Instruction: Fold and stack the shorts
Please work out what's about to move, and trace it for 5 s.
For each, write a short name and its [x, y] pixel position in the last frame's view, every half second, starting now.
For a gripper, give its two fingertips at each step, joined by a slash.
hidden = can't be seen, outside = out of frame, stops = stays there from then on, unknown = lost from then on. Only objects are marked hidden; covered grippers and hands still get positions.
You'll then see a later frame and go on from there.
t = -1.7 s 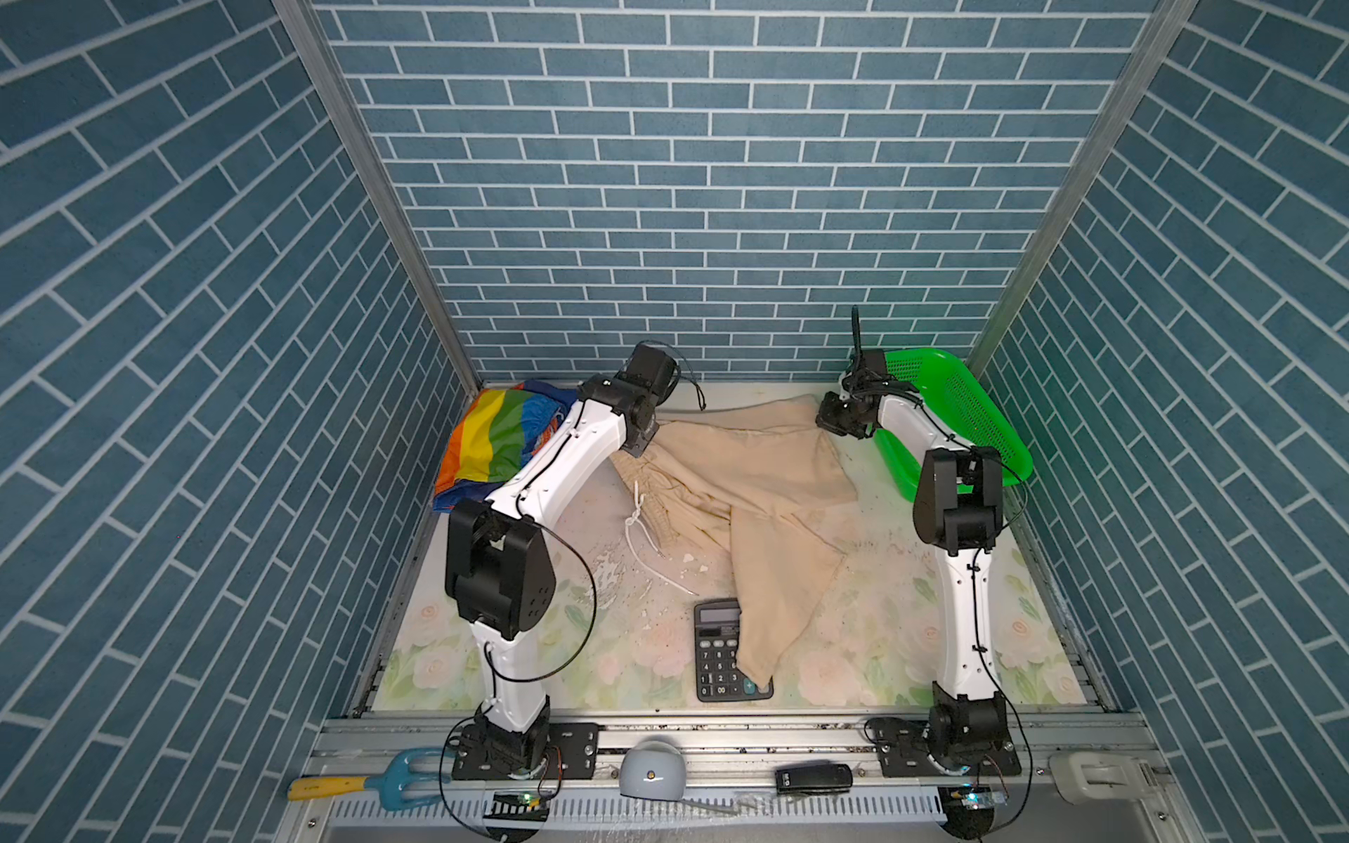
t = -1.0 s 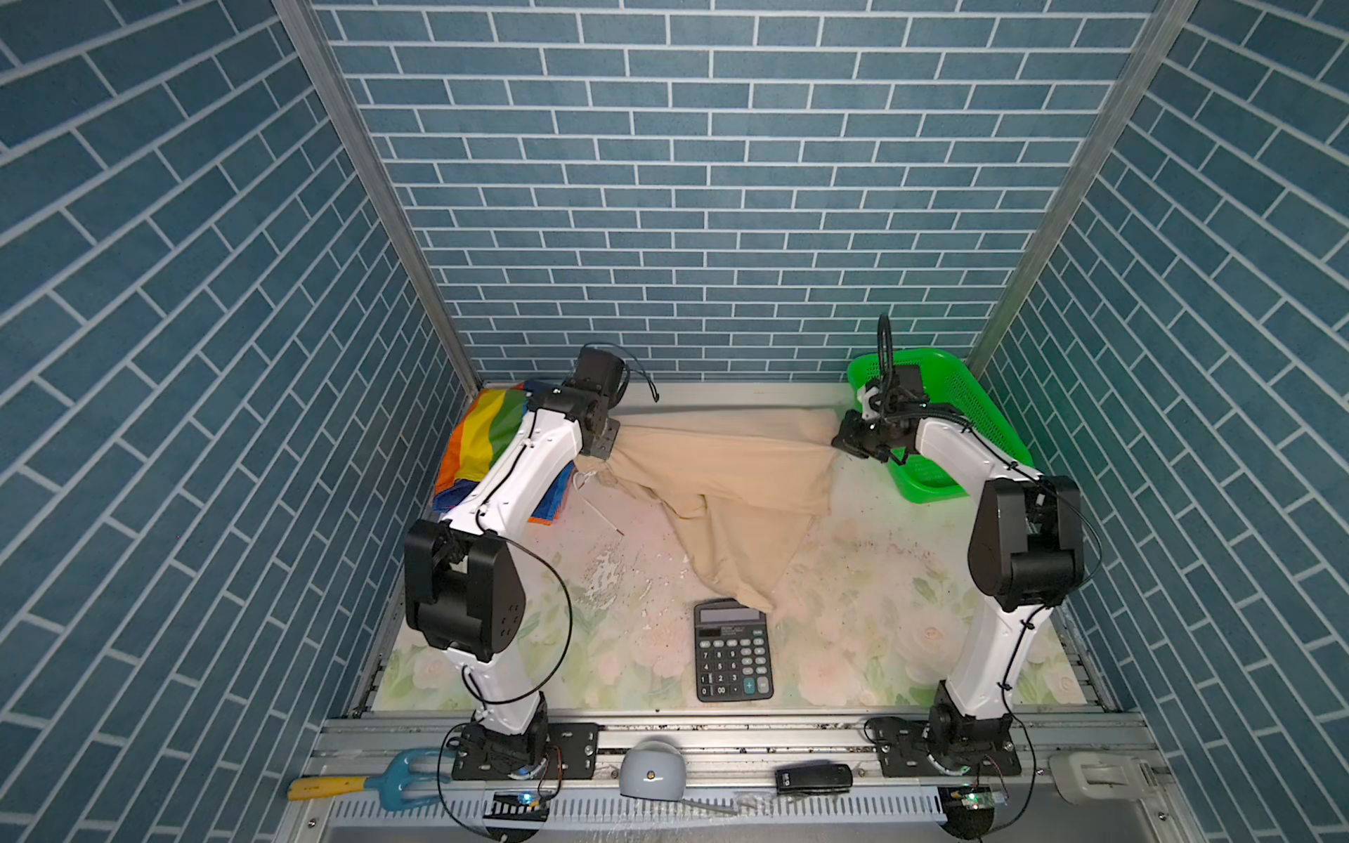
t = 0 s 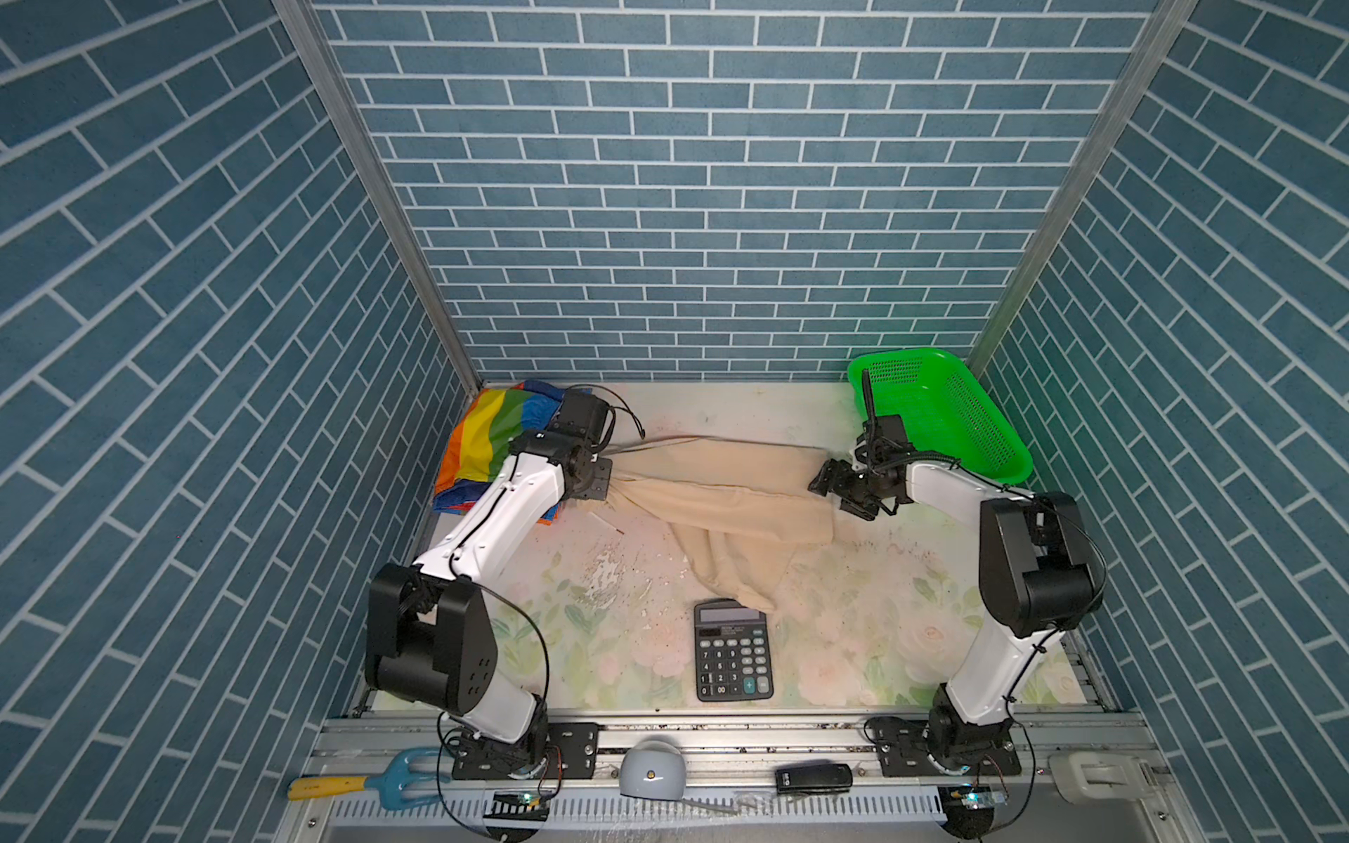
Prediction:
beige drawstring shorts: [731, 504] [729, 486] [727, 473] [727, 495] [727, 499] [727, 499] [727, 499] [723, 487] [739, 400] [773, 353] [777, 398]
robot's left gripper: [581, 483]/[583, 484] [581, 483]/[583, 483] [574, 399]/[577, 399] [583, 507]/[585, 506] [589, 506]/[591, 505] [591, 509]/[594, 509] [592, 507]/[594, 506] [589, 459]/[591, 459] [576, 293]/[579, 292] [584, 265]/[587, 265] [619, 296]/[621, 296]
robot's right gripper: [811, 488]/[840, 505] [820, 496]/[824, 498] [849, 362]/[849, 362] [834, 513]/[835, 513] [824, 504]/[863, 529] [810, 508]/[831, 545] [811, 515]/[815, 528] [823, 463]/[823, 464] [881, 257]/[882, 258] [1026, 174]/[1026, 175] [920, 229]/[920, 230]

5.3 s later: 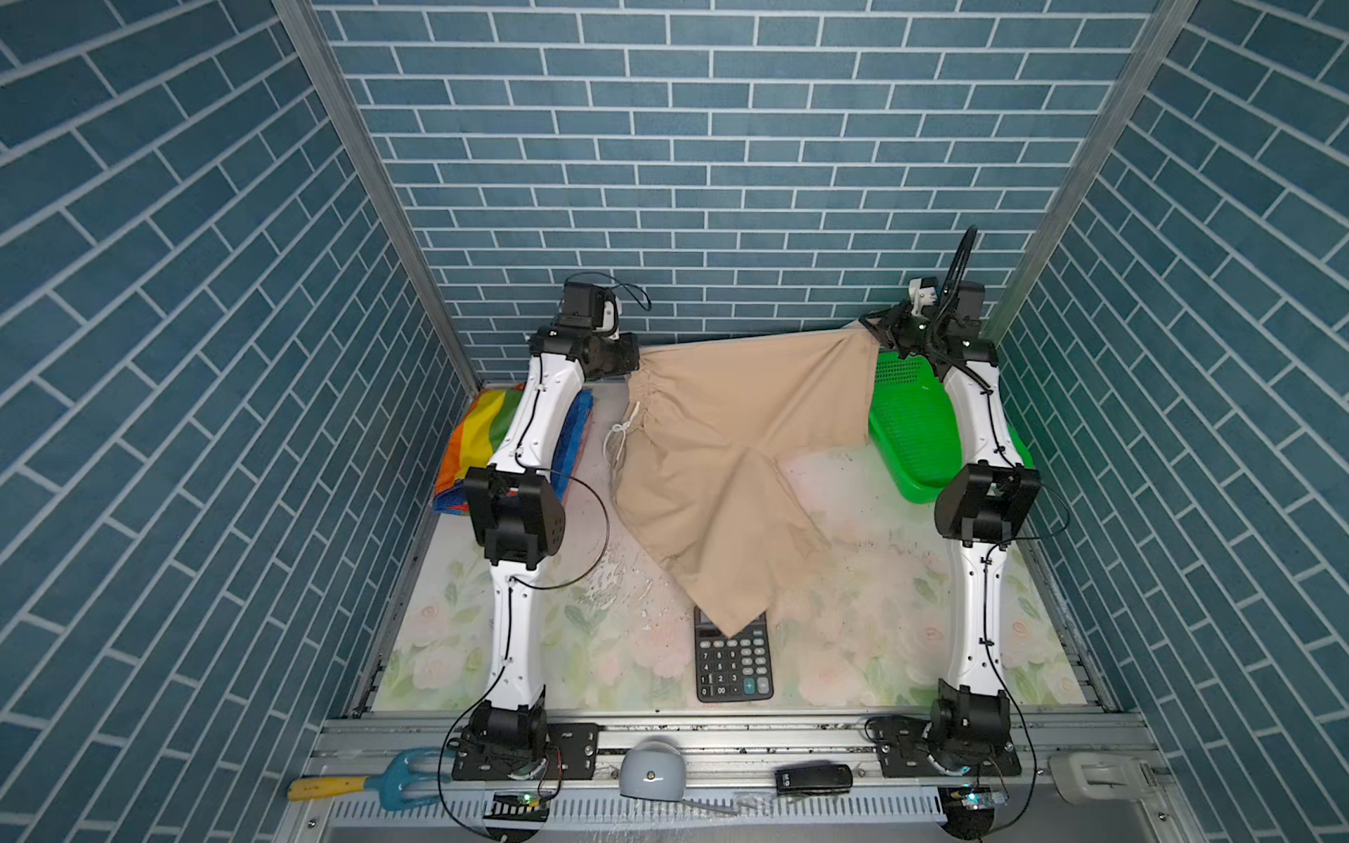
beige drawstring shorts: [731, 455] [732, 448] [717, 485] [706, 488] [704, 491] [707, 494] [728, 484] [742, 471] stops
robot's left gripper: [629, 358]/[631, 358] [626, 348]/[628, 347] [586, 405]/[591, 403] [558, 435]/[581, 429] [542, 403]/[585, 389] [625, 442]/[666, 431] [626, 480]/[667, 468] [655, 485]/[696, 472] [595, 451]/[640, 445] [613, 467]/[652, 463] [630, 465]/[635, 465]
robot's right gripper: [864, 315]/[864, 316] [867, 305]/[867, 306] [788, 480]/[789, 480] [748, 563]/[748, 564] [752, 564]/[794, 569] [814, 519]/[852, 540] [821, 479]/[822, 480] [825, 423]/[851, 428] [804, 449]/[848, 454] [807, 488]/[850, 496] [811, 477]/[853, 487]

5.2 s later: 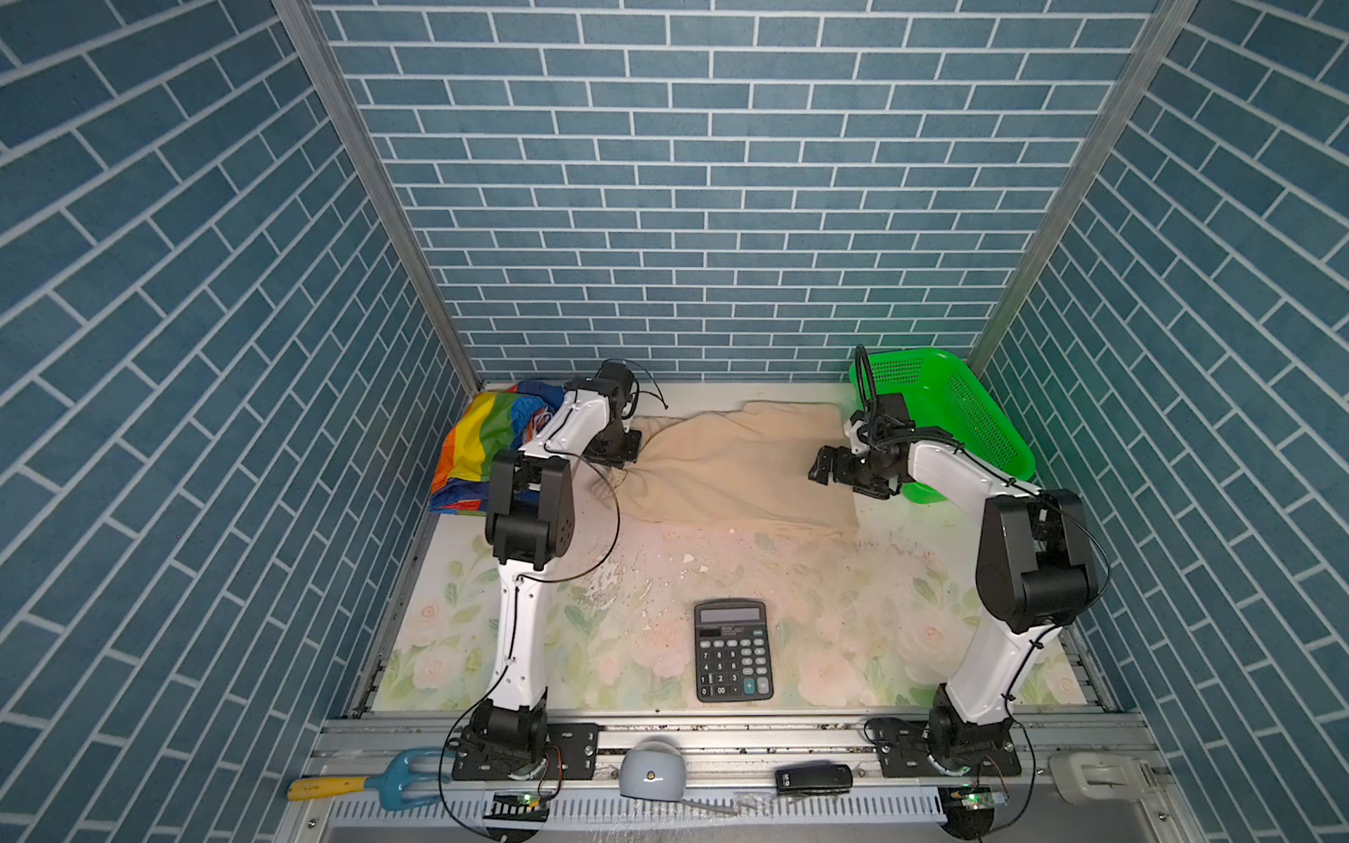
robot's left gripper: [620, 466]/[622, 466] [586, 433]/[589, 434] [655, 435]/[658, 434] [723, 422]/[725, 421] [759, 441]/[764, 438] [748, 464]/[786, 450] [677, 416]/[715, 399] [701, 452]/[737, 436] [707, 449]/[746, 444] [721, 449]/[752, 449] [735, 468]/[736, 468]
robot's right gripper: [810, 476]/[852, 487] [786, 489]/[828, 497] [762, 495]/[803, 501] [758, 493]/[797, 499] [771, 494]/[809, 505] [795, 479]/[834, 493] [764, 421]/[809, 421] [805, 471]/[849, 464] [814, 471]/[860, 466] [816, 488]/[863, 487] [816, 499]/[863, 501]

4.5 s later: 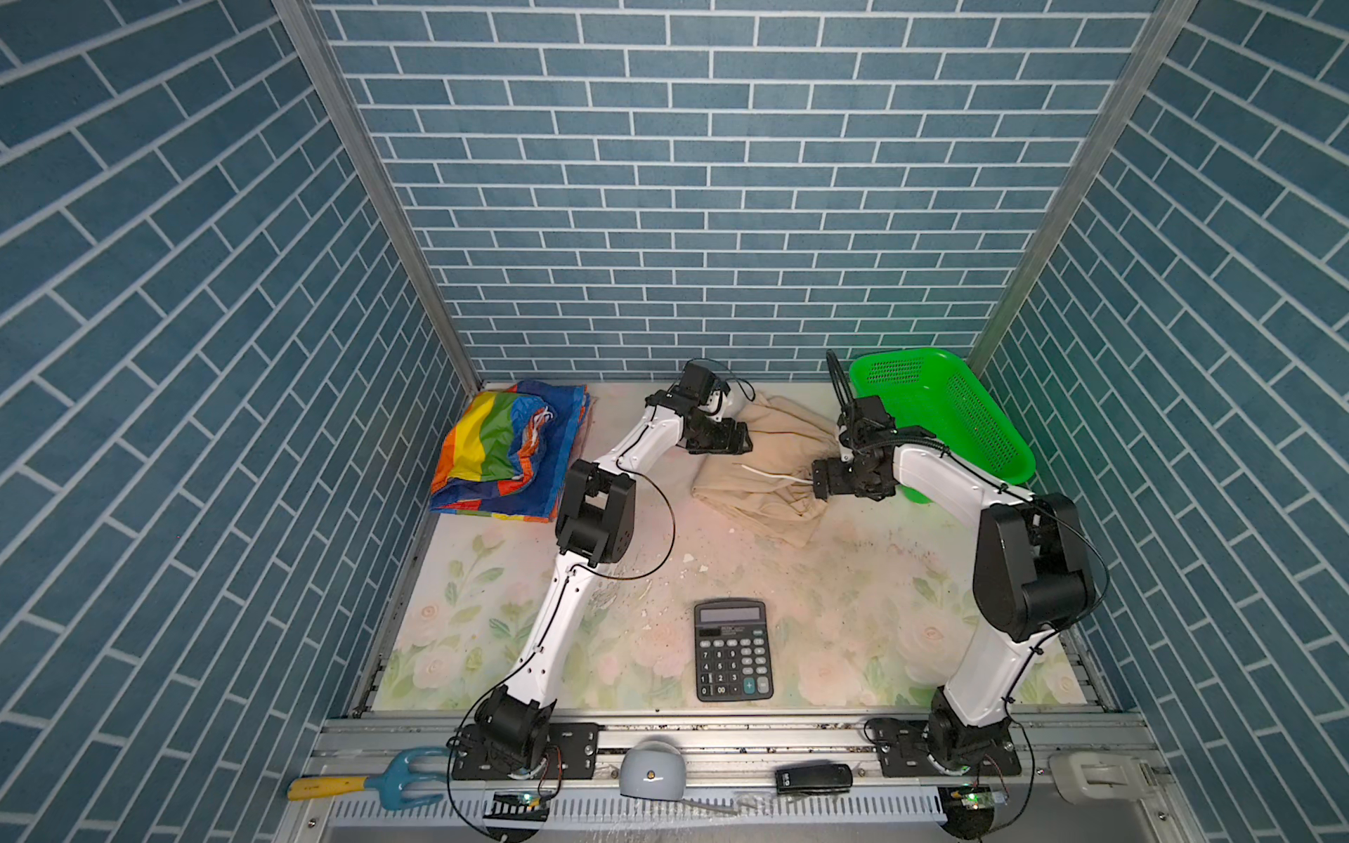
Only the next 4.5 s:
beige drawstring shorts: [765, 468] [751, 470] [713, 471] [635, 462] [576, 441] [539, 432] [532, 435] [527, 436] stops
robot's left gripper: [721, 449]/[752, 449] [735, 468]/[736, 468] [674, 452]/[676, 453] [599, 423]/[600, 424] [559, 403]/[561, 404] [485, 384]/[487, 385] [448, 437]/[491, 437] [465, 393]/[524, 389] [506, 519]/[559, 510] [527, 505]/[577, 504]
robot's right gripper: [816, 488]/[863, 487] [816, 499]/[863, 501] [797, 477]/[843, 476] [759, 470]/[804, 466] [749, 463]/[794, 459] [739, 458]/[781, 455] [748, 479]/[791, 476] [877, 467]/[932, 474] [918, 498]/[974, 507] [899, 512]/[951, 520]

